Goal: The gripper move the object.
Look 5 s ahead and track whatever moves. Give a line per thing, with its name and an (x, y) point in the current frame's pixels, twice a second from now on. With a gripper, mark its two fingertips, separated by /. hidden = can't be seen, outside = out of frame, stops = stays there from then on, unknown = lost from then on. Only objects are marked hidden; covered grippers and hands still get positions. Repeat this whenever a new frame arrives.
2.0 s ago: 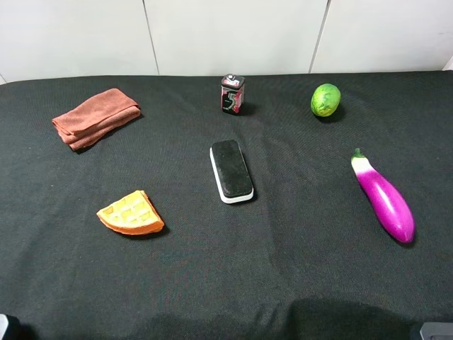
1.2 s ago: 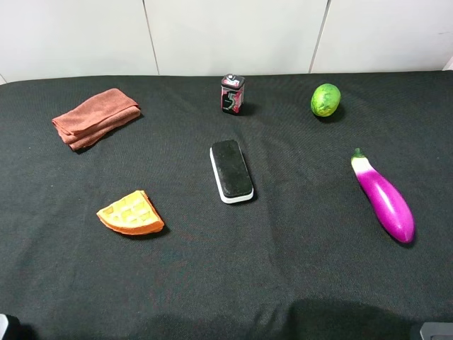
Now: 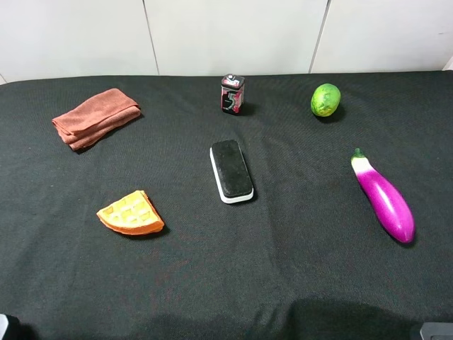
black robot gripper: outside outside outside outside outside (30, 126)/(0, 103) (44, 120)/(1, 96) (64, 115)/(18, 93) (88, 119)/(50, 99) (99, 125)/(65, 106) (103, 130)/(72, 111)

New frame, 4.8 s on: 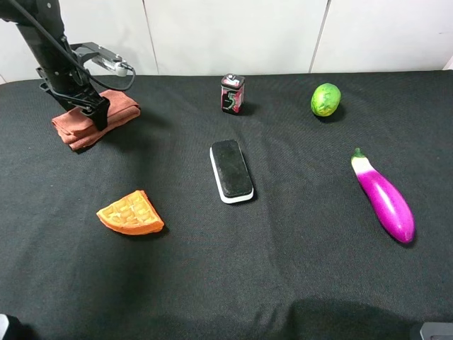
reddish-brown folded towel: (97, 118) (97, 118) (97, 119) (97, 119) (97, 118) (95, 116) (94, 109) (96, 94) (102, 81) (111, 89) (111, 104)
black robot gripper: (102, 130)/(71, 110) (105, 132)/(75, 113) (107, 135)/(77, 116) (105, 136)/(81, 119) (98, 130)/(88, 123) (95, 127)/(90, 124) (94, 120)/(88, 116) (96, 105)/(90, 101) (103, 92)/(97, 88) (112, 100)/(105, 96) (113, 115)/(106, 111)

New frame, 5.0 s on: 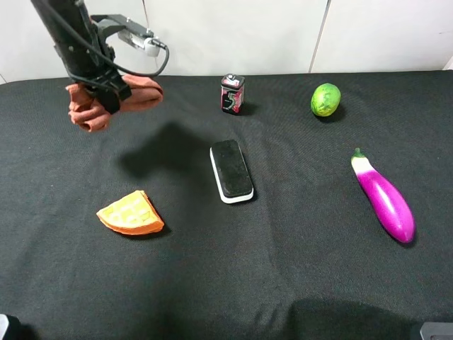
reddish-brown folded towel: (113, 101) (96, 136) (88, 166) (86, 178) (84, 189) (83, 195) (83, 196) (84, 199) (86, 202) stops
black robot gripper: (114, 113)/(107, 108) (98, 147)/(91, 142) (90, 178)/(83, 173) (88, 189)/(81, 184) (86, 200)/(79, 195) (85, 207)/(78, 201) (85, 207)/(78, 201) (89, 209)/(75, 200) (94, 211)/(69, 195) (97, 211)/(65, 193) (96, 201)/(58, 182)

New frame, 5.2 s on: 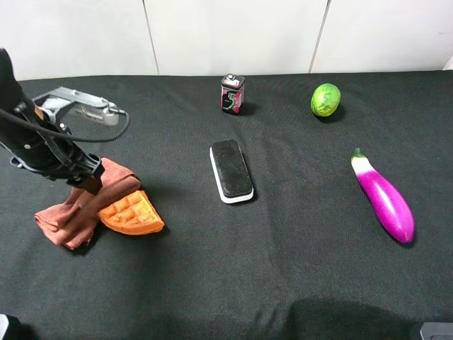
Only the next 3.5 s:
black robot gripper: (96, 193)/(54, 176) (71, 171)/(22, 151) outside outside outside outside outside outside

